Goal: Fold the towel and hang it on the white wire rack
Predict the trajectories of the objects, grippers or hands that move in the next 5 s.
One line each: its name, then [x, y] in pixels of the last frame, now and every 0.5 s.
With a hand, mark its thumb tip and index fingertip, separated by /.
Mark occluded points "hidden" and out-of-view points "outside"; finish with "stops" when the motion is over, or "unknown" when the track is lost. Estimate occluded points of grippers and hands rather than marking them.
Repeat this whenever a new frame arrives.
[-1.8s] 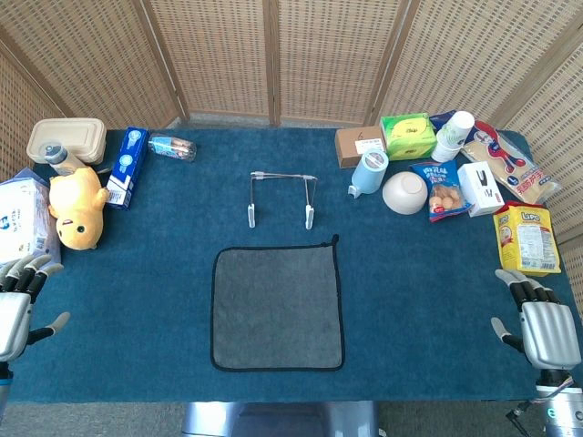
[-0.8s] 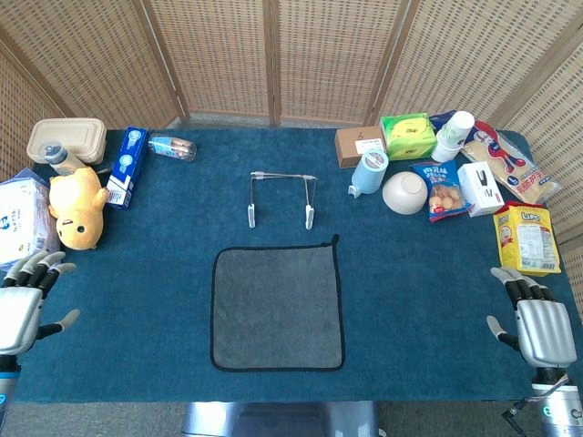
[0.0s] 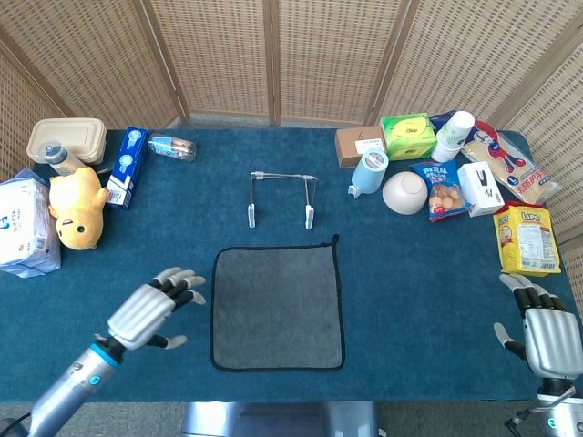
left robot hand: [186, 339]/[204, 302] [237, 363]/[262, 330] [261, 377]/[291, 338] [273, 376]/[302, 337] [277, 375]/[305, 337] [278, 373]/[306, 335] [281, 373]/[308, 336] [285, 373]/[311, 335] [286, 369]/[310, 331] [286, 362]/[305, 332] [287, 355]/[298, 339]
right robot hand: [496, 324]/[500, 277] [507, 330]/[514, 282] [515, 332]/[523, 285] [521, 334]/[530, 287] [524, 336]/[534, 289] [526, 337]/[537, 290] [528, 339]/[539, 292] [529, 340]/[542, 293] [531, 341]/[544, 295] stops

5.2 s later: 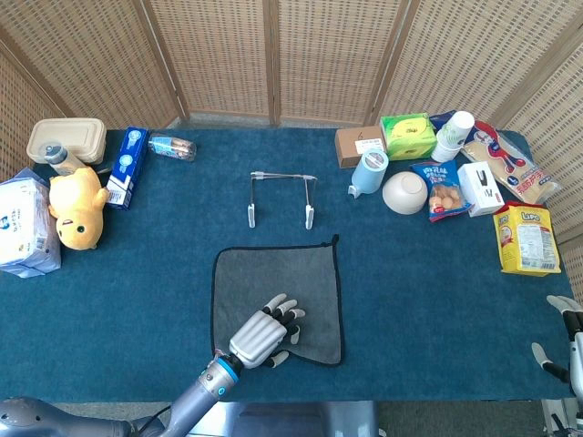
grey and blue towel: [277, 304] [277, 301] [276, 295] [275, 287] [275, 283] stops
left robot hand: [287, 352]/[294, 342] [286, 344]/[289, 337] [283, 323]/[286, 316] [286, 295]/[288, 288] [283, 281]/[286, 273] [286, 273]/[290, 265] [288, 270]/[292, 261] [286, 269]/[303, 236] [286, 269]/[307, 225] [285, 272]/[308, 228] [283, 279]/[309, 233]
right robot hand: [534, 344]/[547, 298] [531, 343]/[543, 297] [529, 345]/[543, 299] [532, 348]/[546, 303] [535, 352]/[550, 307] [538, 354]/[554, 308] [541, 355]/[557, 310] [541, 356]/[558, 311] [541, 356]/[558, 311] [539, 356]/[555, 310] [537, 355]/[553, 310]

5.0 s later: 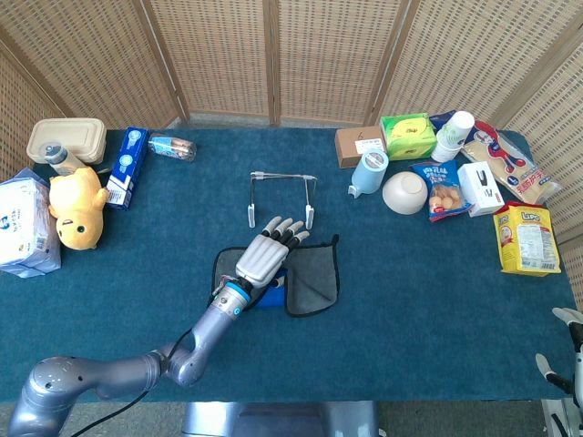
left robot hand: [283, 279]/[309, 233] [277, 290]/[297, 249] [249, 303]/[267, 270] [238, 306]/[255, 277] [233, 307]/[249, 277] [231, 307]/[249, 278] [241, 303]/[257, 278] [243, 300]/[258, 277] [239, 303]/[255, 280] [246, 299]/[259, 282] [246, 293]/[255, 281]
right robot hand: [537, 355]/[553, 310] [528, 351]/[541, 306] [521, 349]/[532, 304] [519, 349]/[531, 304] [518, 349]/[529, 303] [517, 349]/[529, 305] [523, 352]/[536, 307] [527, 354]/[541, 309] [528, 354]/[541, 309] [533, 356]/[547, 312] [534, 355]/[548, 313]

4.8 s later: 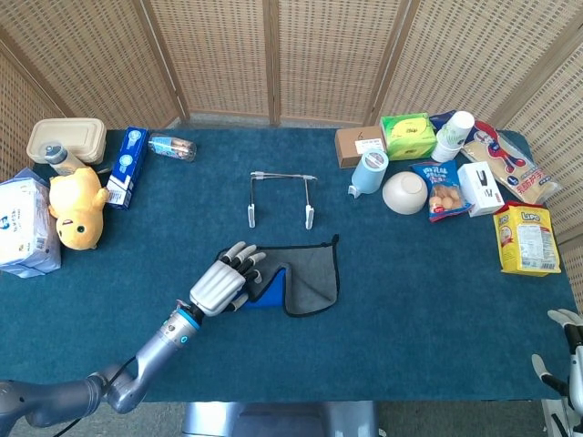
left robot hand: [247, 295]/[258, 281] [246, 290]/[252, 281] [241, 282]/[243, 276] [234, 273]/[234, 267] [228, 268]/[230, 253] [223, 266]/[230, 233] [224, 270]/[232, 227] [215, 280]/[224, 237] [167, 290]/[171, 247] [111, 307]/[108, 263] [86, 320]/[78, 276]
right robot hand: [534, 355]/[548, 312] [533, 356]/[548, 313] [533, 356]/[547, 313] [533, 356]/[547, 314] [533, 358]/[547, 315] [534, 359]/[549, 316] [531, 355]/[545, 311] [511, 337]/[519, 292] [468, 316]/[465, 271] [427, 313]/[417, 269] [388, 323]/[372, 276]

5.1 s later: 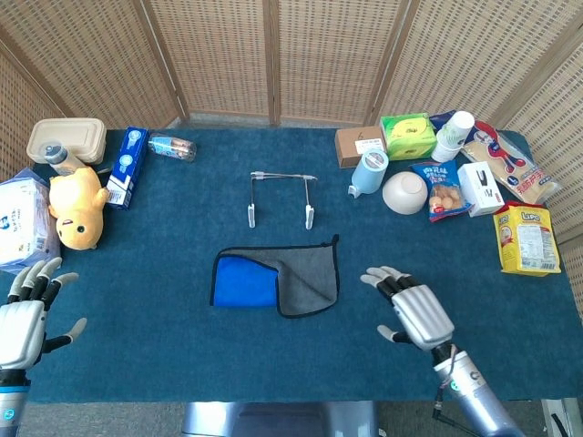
left robot hand: [86, 320]/[78, 276] [82, 315]/[74, 270] [77, 309]/[66, 265] [77, 309]/[66, 265] [78, 308]/[68, 265] [81, 307]/[71, 264] [85, 306]/[76, 263] [91, 305]/[83, 262] [94, 306]/[86, 262] [95, 305]/[87, 262] [99, 304]/[92, 261]
right robot hand: [379, 327]/[361, 278] [325, 334]/[299, 280] [291, 335]/[263, 280] [274, 326]/[249, 272] [277, 319]/[252, 266] [276, 312]/[254, 260] [285, 302]/[264, 252] [294, 298]/[274, 249] [291, 309]/[271, 259] [296, 303]/[277, 252] [302, 314]/[281, 262]

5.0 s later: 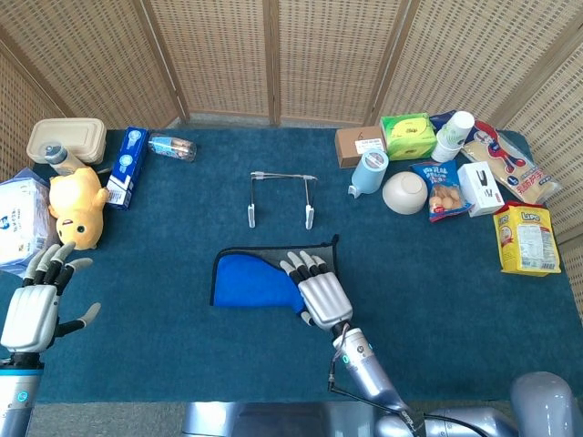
right robot hand: [302, 314]/[281, 262] [302, 316]/[278, 267] [297, 301]/[274, 252] [306, 282]/[284, 233] [309, 279]/[289, 228] [303, 294]/[281, 243] [296, 299]/[274, 249] [308, 284]/[285, 237] [315, 272]/[289, 226] [316, 269]/[290, 223] [332, 277]/[305, 231]

